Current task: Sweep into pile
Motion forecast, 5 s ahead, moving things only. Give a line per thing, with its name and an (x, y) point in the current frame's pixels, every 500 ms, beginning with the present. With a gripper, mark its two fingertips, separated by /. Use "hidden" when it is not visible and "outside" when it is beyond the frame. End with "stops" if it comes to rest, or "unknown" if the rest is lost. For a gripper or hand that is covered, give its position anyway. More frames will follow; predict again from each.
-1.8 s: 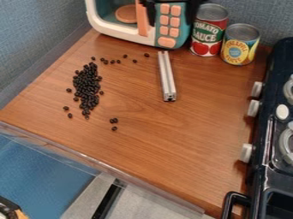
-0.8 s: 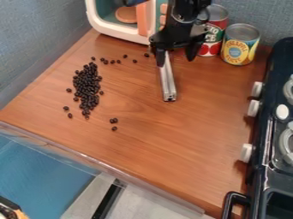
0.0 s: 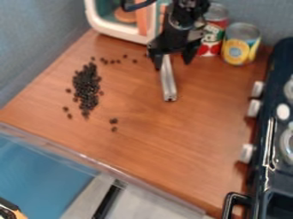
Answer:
silver aluminum bar: (167, 76) (167, 76) (167, 76) (167, 75) (166, 76) (164, 72) (160, 66) (155, 70) (157, 70) (156, 67) (152, 64)
black robot gripper: (157, 70)/(187, 64) (155, 75)/(181, 70) (160, 75)/(176, 71) (158, 80)/(176, 75) (157, 85)/(175, 79) (157, 81)/(172, 76) (154, 76)/(168, 70) (149, 80)/(163, 74) (151, 80)/(165, 75) (150, 77)/(164, 71) (146, 74)/(161, 69)

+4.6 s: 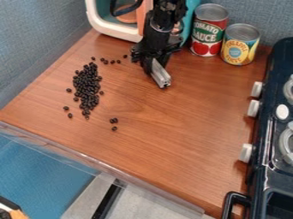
silver aluminum bar: (153, 64) (152, 64) (149, 66) (142, 68) (136, 71) (128, 66) (120, 60) (123, 61) (132, 64) (130, 63) (125, 66)
black bean: (125, 56) (125, 56) (125, 56) hidden hidden hidden hidden hidden (111, 59) (111, 59) hidden
black bean: (119, 61) (119, 61) (119, 61) hidden hidden hidden hidden hidden (110, 64) (110, 64) hidden
black robot gripper: (147, 74)/(162, 69) (146, 74)/(160, 69) (143, 76)/(157, 70) (137, 78)/(151, 72) (131, 80)/(145, 75) (123, 75)/(137, 69) (115, 70)/(129, 64) (119, 71)/(132, 64) (128, 73)/(141, 67) (126, 72)/(139, 66) (121, 75)/(135, 68)

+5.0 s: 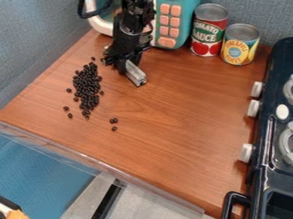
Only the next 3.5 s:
silver aluminum bar: (125, 66) (120, 73) (115, 76) (125, 71) (134, 67) (143, 65) (152, 88) (167, 104)
black bean: (114, 68) hidden hidden hidden hidden (98, 73) stops
black bean: (105, 62) hidden hidden hidden hidden (88, 68) stops
black bean: (103, 60) hidden (90, 64) stops
black robot gripper: (121, 75)/(135, 68) (116, 82)/(129, 75) (111, 85)/(124, 79) (119, 81)/(133, 75) (128, 76)/(142, 71) (135, 75)/(151, 71) (143, 96)/(160, 98) (157, 110)/(175, 115)

